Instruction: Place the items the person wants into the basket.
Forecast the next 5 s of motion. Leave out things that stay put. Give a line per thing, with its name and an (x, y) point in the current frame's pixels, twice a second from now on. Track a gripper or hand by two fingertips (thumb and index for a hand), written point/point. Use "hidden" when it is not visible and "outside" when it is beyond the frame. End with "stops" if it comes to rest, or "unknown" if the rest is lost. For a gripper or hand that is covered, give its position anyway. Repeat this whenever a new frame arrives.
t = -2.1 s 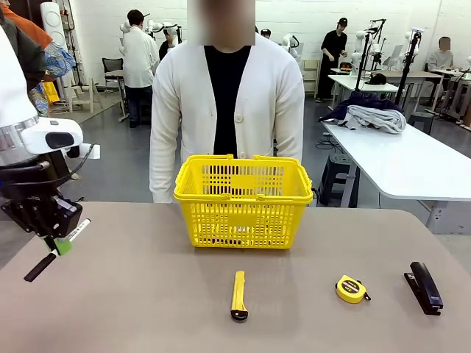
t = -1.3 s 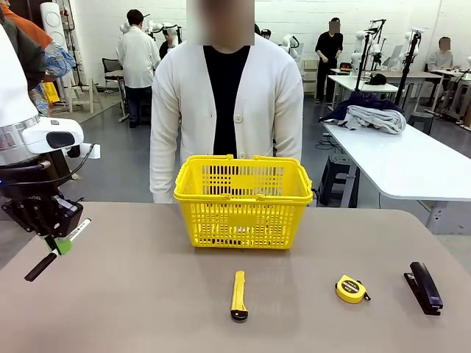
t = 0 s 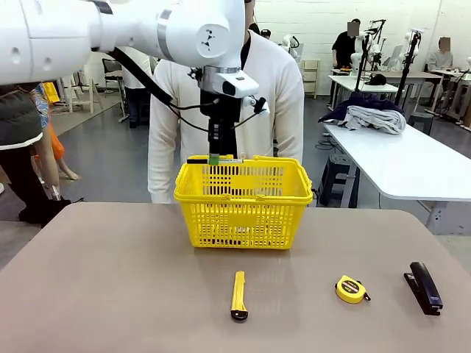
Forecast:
white marker with black cap: (215, 161) (219, 180) (222, 189) (224, 195) (226, 212) (228, 238) stops
robot's left gripper: (215, 165)/(216, 163) (221, 184)/(221, 182) (222, 194)/(222, 192) (225, 200)/(224, 196) (225, 201)/(225, 192) (225, 199)/(224, 187) (225, 195)/(225, 182) (186, 169)/(187, 152) (72, 205)/(77, 177) (46, 225)/(51, 198) (46, 224)/(52, 197)

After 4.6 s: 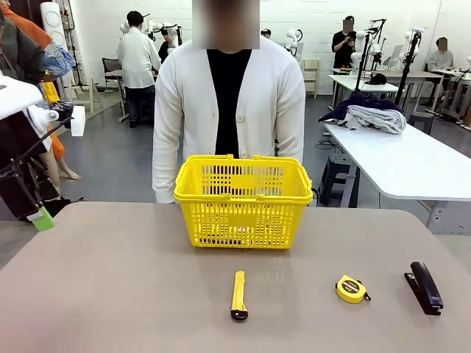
human hand on the left: outside outside outside outside (181, 185)/(181, 193) (216, 164)/(223, 172) (261, 138)/(275, 145) (227, 141)/(238, 149) (207, 155)/(214, 168) (237, 206)/(239, 234) (236, 222)/(236, 251)
robot's left gripper: (47, 226)/(53, 199) (46, 224)/(52, 197) (39, 215)/(46, 188) outside outside outside stops

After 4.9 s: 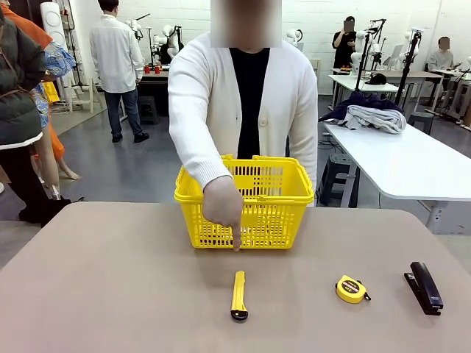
human hand on the left: (236, 222)/(236, 251) (237, 221)/(236, 250) (237, 220)/(235, 249) (235, 219)/(234, 248) (217, 184)/(215, 207) (199, 150)/(196, 166) (188, 129)/(184, 141) outside outside outside outside
robot's left gripper: outside outside (25, 145)/(14, 133) (145, 205)/(112, 192) (192, 227)/(155, 216) (193, 231)/(156, 220) (195, 232)/(158, 221) (251, 276)/(210, 266) (259, 291)/(221, 281) (265, 296)/(228, 286) (257, 295)/(220, 287)

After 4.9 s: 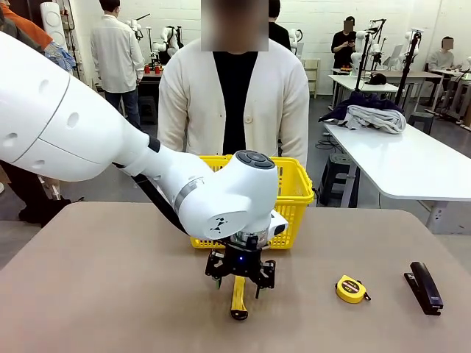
yellow utility knife: (239, 296) (239, 296) (239, 296) (237, 273) (235, 244) (228, 219) (228, 216) (214, 157) (226, 161) (232, 167) (231, 170)
robot's left gripper: (257, 295)/(221, 286) (244, 298)/(228, 294) (241, 295)/(238, 295) (245, 295)/(235, 294) (250, 254)/(238, 251) (237, 213)/(224, 210) (239, 215)/(226, 211) (219, 162)/(209, 157) (232, 159)/(229, 152) (234, 170)/(233, 164) (234, 173)/(232, 167)

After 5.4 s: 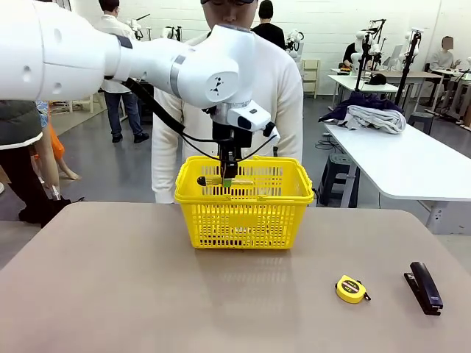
yellow utility knife: (225, 182) (227, 193) (232, 219) (234, 229) stops
robot's left gripper: (227, 186)/(226, 180) (230, 197)/(229, 191) (235, 207)/(232, 189) (236, 207)/(233, 191) (236, 206)/(233, 187) (228, 169)/(226, 149) (212, 183)/(209, 158) (205, 192)/(201, 166) (208, 192)/(205, 166) (125, 134)/(129, 114) outside/(9, 120)

